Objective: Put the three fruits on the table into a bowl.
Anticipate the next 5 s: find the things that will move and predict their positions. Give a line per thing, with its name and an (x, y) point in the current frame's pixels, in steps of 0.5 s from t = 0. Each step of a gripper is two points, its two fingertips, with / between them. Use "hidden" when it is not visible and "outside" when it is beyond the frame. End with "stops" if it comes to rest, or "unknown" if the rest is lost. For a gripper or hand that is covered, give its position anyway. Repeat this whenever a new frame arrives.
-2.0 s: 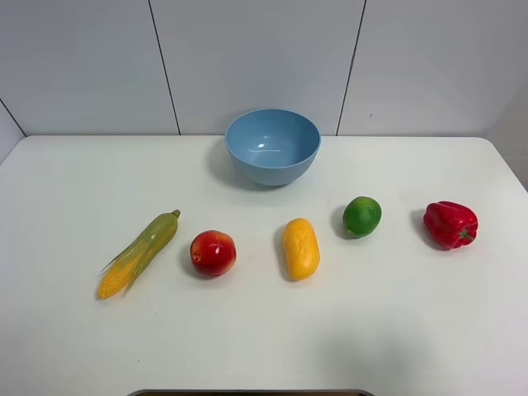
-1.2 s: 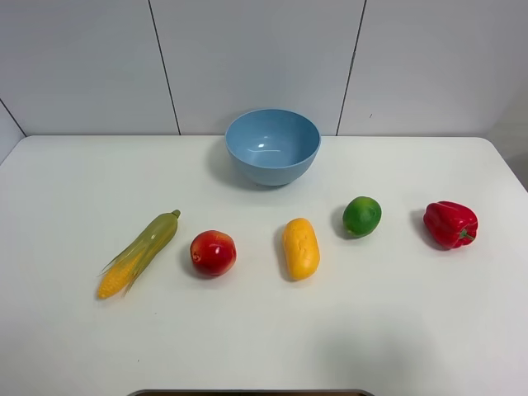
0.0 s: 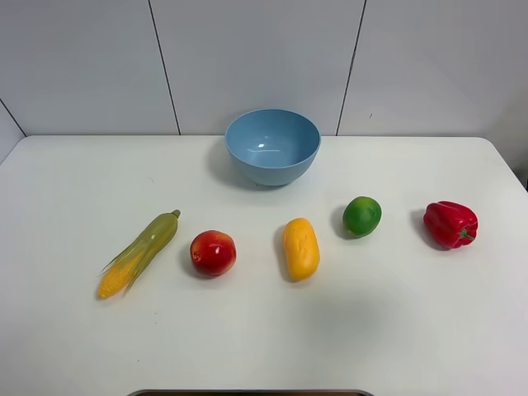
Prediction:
green lime: (361, 216) (361, 216) (361, 216) (361, 216) (361, 216) (361, 216) (361, 216) (362, 216) (364, 213) (363, 181) (352, 112)
right gripper: outside (491, 151)/(526, 181) (416, 131)/(482, 156) (380, 153)/(443, 173) (356, 178)/(416, 194) (349, 197)/(404, 215) (341, 208)/(392, 225) (339, 218)/(385, 232) (344, 218)/(381, 227) (342, 186)/(380, 195) (329, 118)/(370, 124)

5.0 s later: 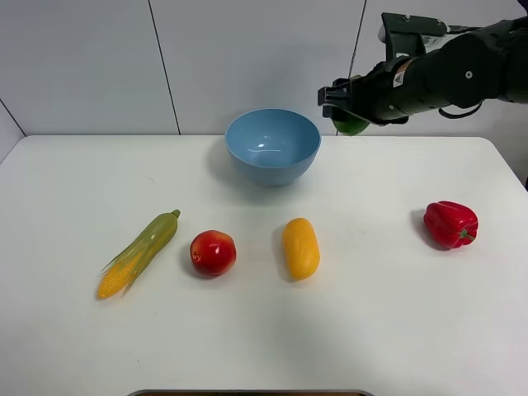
green lime: (351, 106) (312, 97) (283, 109) (276, 132) (275, 136) (273, 148) (279, 153) (271, 154) (272, 158) stops
right gripper: (328, 112)/(369, 118) (292, 105)/(328, 110) (266, 119)/(298, 123) (260, 142)/(291, 145) (259, 145)/(290, 148) (256, 124)/(304, 129) (265, 79)/(324, 80) (280, 94)/(344, 95) (296, 163)/(362, 165) (296, 202)/(363, 203) (286, 223)/(352, 222)

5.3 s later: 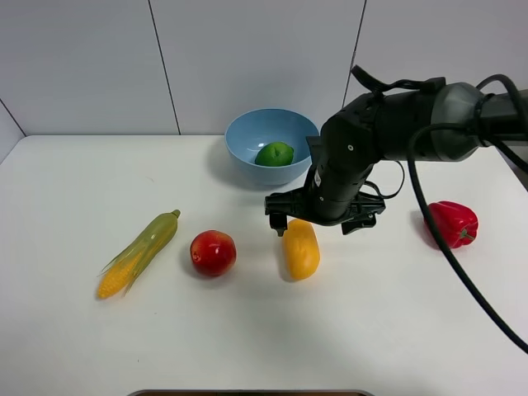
yellow mango: (301, 248) (301, 248) (301, 248) (301, 248) (306, 248) (307, 245) (314, 177) (321, 106) (297, 86) (282, 114) (272, 133)
right gripper: (280, 236)/(345, 234) (278, 245)/(339, 244) (276, 256)/(335, 254) (276, 253)/(335, 252) (287, 253)/(326, 252) (288, 249)/(325, 248) (297, 183)/(334, 184) (307, 113)/(343, 117) (282, 96)/(314, 99) (267, 122)/(298, 126) (255, 137)/(297, 139)

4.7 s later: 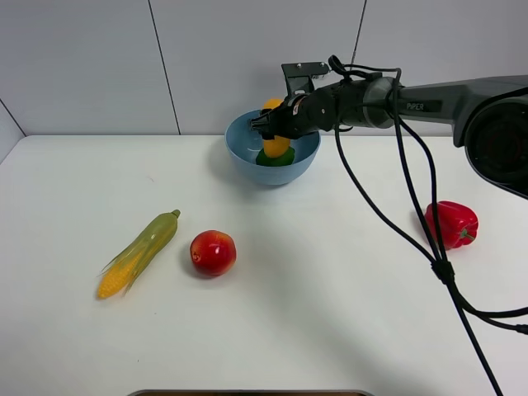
yellow mango: (276, 128) (270, 137) (248, 149) stops
right gripper: (262, 135)/(291, 139) (250, 138)/(301, 140) (250, 114)/(304, 114) outside outside outside outside outside outside outside outside

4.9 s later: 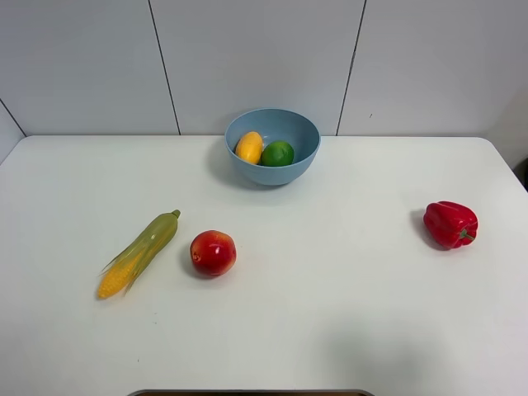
left gripper: outside outside outside outside outside outside (144, 182)/(97, 151) (182, 219)/(144, 188) (212, 232)/(177, 201) (223, 246)/(188, 214) (228, 259)/(193, 227)

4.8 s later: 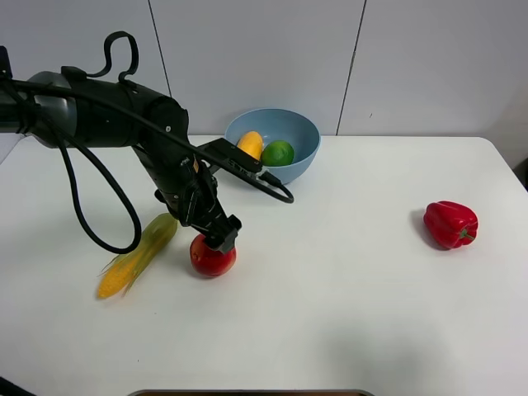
red apple: (213, 253) (213, 253) (213, 253) (213, 253) (211, 253) (215, 209) (222, 149) (235, 94) (253, 92) (261, 111) (263, 123)
left gripper: (228, 252)/(192, 221) (228, 270)/(194, 237) (231, 276)/(196, 243) (232, 279)/(197, 246) (227, 274)/(200, 247) (232, 231)/(204, 205) (242, 172)/(212, 148) (257, 118)/(226, 97) (271, 115)/(244, 96) (278, 133)/(252, 115) (279, 145)/(255, 127)

